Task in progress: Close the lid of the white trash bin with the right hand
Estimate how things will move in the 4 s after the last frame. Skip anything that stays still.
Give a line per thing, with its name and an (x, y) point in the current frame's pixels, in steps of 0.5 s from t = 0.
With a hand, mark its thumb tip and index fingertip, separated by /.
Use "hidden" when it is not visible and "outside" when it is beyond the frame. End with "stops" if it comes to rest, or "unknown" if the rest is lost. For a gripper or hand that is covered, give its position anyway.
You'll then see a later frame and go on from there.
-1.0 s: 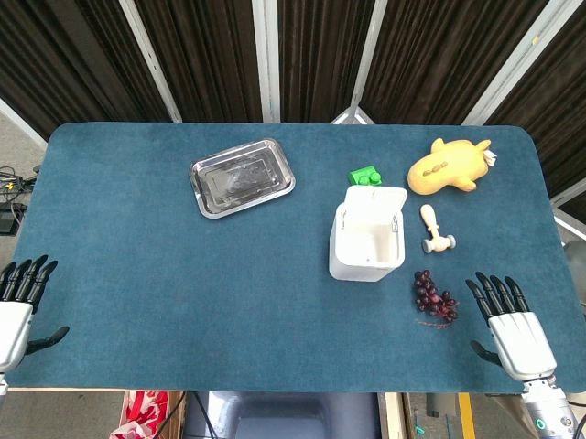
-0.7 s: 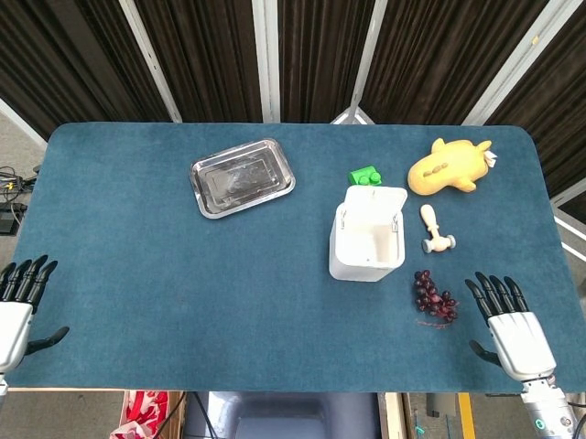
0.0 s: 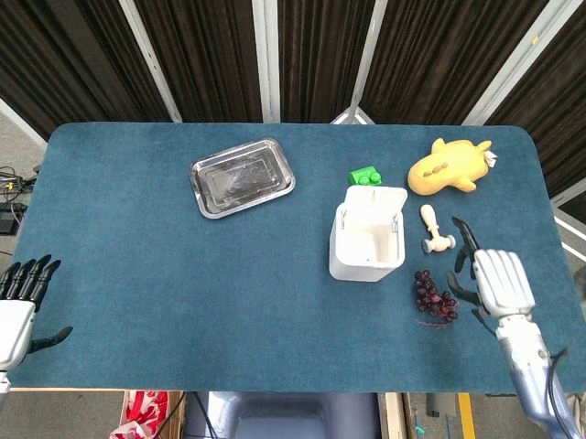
right robot hand: (450, 273)/(453, 218) (417, 227)/(419, 173) (394, 222)/(395, 175) (392, 235)/(387, 200) (388, 258)/(380, 227) (385, 284)/(375, 246) (387, 288)/(377, 248) (385, 291)/(376, 249) (397, 267)/(390, 221)

